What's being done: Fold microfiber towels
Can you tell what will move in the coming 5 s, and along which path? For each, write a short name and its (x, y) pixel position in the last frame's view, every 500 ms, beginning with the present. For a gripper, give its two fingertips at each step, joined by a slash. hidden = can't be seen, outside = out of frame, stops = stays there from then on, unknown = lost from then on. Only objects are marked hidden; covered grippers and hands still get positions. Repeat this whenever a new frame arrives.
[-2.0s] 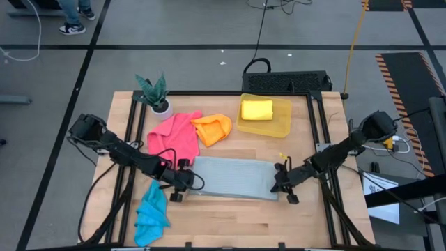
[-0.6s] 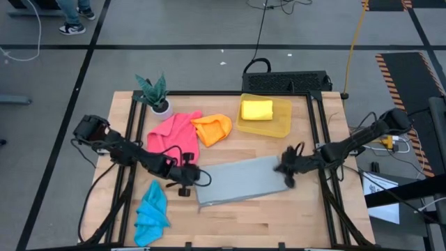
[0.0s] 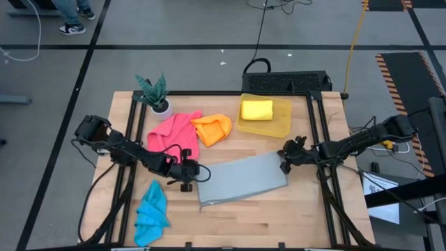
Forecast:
light gray microfiber towel: (241, 178) (241, 178) (241, 173) (245, 169) (245, 170) (245, 174) (244, 177) (242, 181) (242, 184) stops
robot's left gripper: (197, 168)/(197, 173) (207, 174)/(207, 179) (201, 171)/(201, 176) (209, 170)/(210, 175) (211, 178)/(211, 183) (212, 191)/(212, 196) (215, 194)/(215, 199) (214, 199)/(213, 204) (216, 195)/(216, 200) stops
robot's right gripper: (278, 152)/(278, 152) (269, 157)/(269, 157) (271, 157)/(271, 157) (263, 155)/(263, 155) (263, 161)/(263, 161) (258, 158)/(258, 158) (256, 151)/(256, 151) (239, 164)/(239, 164) (238, 155)/(238, 155) (234, 160)/(234, 160) (240, 149)/(240, 149)

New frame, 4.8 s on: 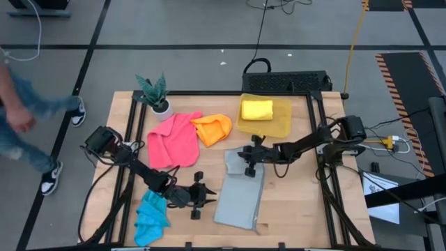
robot's left gripper: (217, 195)/(216, 200) (217, 195)/(217, 201) (217, 196)/(217, 201) (221, 212)/(221, 218) (227, 217)/(227, 223) (229, 213)/(229, 219) (230, 213)/(230, 218) (231, 209)/(231, 214) (224, 201)/(224, 207) stops
robot's right gripper: (238, 155)/(238, 155) (243, 138)/(243, 138) (242, 196)/(242, 196) (254, 208)/(254, 208) (255, 230)/(255, 230) (251, 237)/(249, 230) (251, 229)/(251, 229) (249, 233)/(249, 232) (247, 194)/(247, 194) (248, 193)/(248, 193) (249, 190)/(249, 190)

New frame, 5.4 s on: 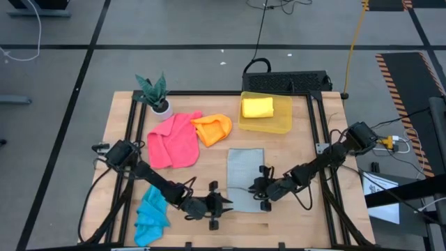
robot's left gripper: (233, 203)/(233, 209) (234, 198)/(234, 203) (229, 196)/(230, 201) (234, 197)/(235, 202) (230, 190)/(231, 195) (234, 191)/(234, 196) (233, 201)/(233, 206) (230, 207)/(229, 213) (231, 208)/(230, 214) (236, 195)/(236, 201) (236, 198)/(236, 203)
robot's right gripper: (248, 191)/(248, 189) (254, 194)/(254, 189) (259, 183)/(259, 181) (256, 202)/(256, 202) (260, 207)/(260, 207) (259, 195)/(259, 195) (259, 197)/(259, 197) (255, 204)/(255, 204) (260, 203)/(260, 203) (255, 202)/(255, 202) (256, 204)/(256, 204)

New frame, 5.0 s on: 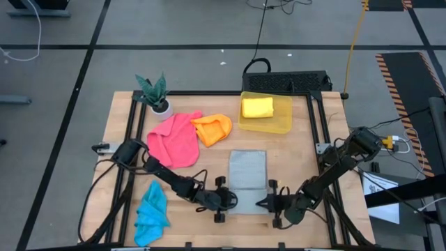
light gray microfiber towel: (248, 182) (248, 182) (248, 182) (248, 186) (248, 196) (251, 210) (253, 211) (249, 203) (249, 197) (249, 194) (249, 194)
robot's left gripper: (236, 198)/(236, 203) (232, 217)/(230, 222) (234, 209)/(233, 214) (229, 206)/(229, 211) (224, 203)/(225, 208) (213, 206)/(214, 212) (212, 206)/(214, 212) (211, 205)/(213, 211) (213, 205)/(214, 211) (216, 203)/(218, 209) (216, 203)/(217, 209)
robot's right gripper: (256, 204)/(256, 204) (250, 220)/(248, 215) (247, 213)/(246, 207) (247, 212)/(247, 211) (251, 220)/(251, 220) (257, 213)/(257, 212) (269, 221)/(268, 221) (249, 176)/(249, 176) (252, 177)/(252, 177) (250, 188)/(250, 188) (249, 193)/(249, 193)

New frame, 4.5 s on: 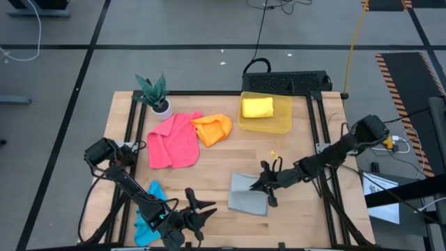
robot's left gripper: (216, 203)/(218, 209) (216, 203)/(217, 209) (218, 203)/(219, 208) (232, 199)/(233, 204) (236, 182)/(236, 187) (229, 170)/(231, 174) (232, 182)/(233, 187) (229, 187)/(230, 192) (223, 189)/(224, 194) stops
robot's right gripper: (250, 189)/(250, 188) (249, 193)/(249, 193) (249, 198)/(248, 193) (251, 192)/(251, 186) (256, 192)/(256, 192) (260, 198)/(260, 198) (257, 196)/(257, 196) (253, 198)/(253, 198) (239, 201)/(238, 196) (237, 192)/(236, 189) (237, 180)/(237, 180)

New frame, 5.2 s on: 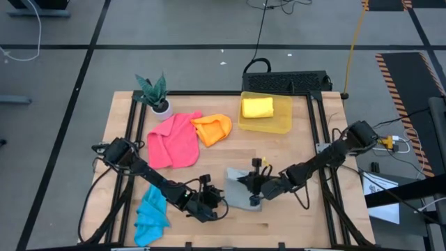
robot's left gripper: (223, 191)/(224, 196) (224, 191)/(225, 196) (222, 198)/(223, 203) (225, 196)/(225, 202) (225, 199)/(225, 205) (226, 196)/(227, 201) (239, 185)/(238, 193) (238, 173)/(237, 182) (237, 178)/(235, 188) (236, 180)/(234, 189) (234, 185)/(233, 187)
robot's right gripper: (237, 179)/(237, 179) (236, 189)/(236, 188) (245, 203)/(243, 194) (250, 199)/(249, 195) (248, 188)/(248, 187) (247, 171)/(247, 171) (251, 171)/(251, 171) (254, 174)/(254, 174) (254, 183)/(253, 183) (259, 198)/(256, 187) (256, 200)/(254, 190)

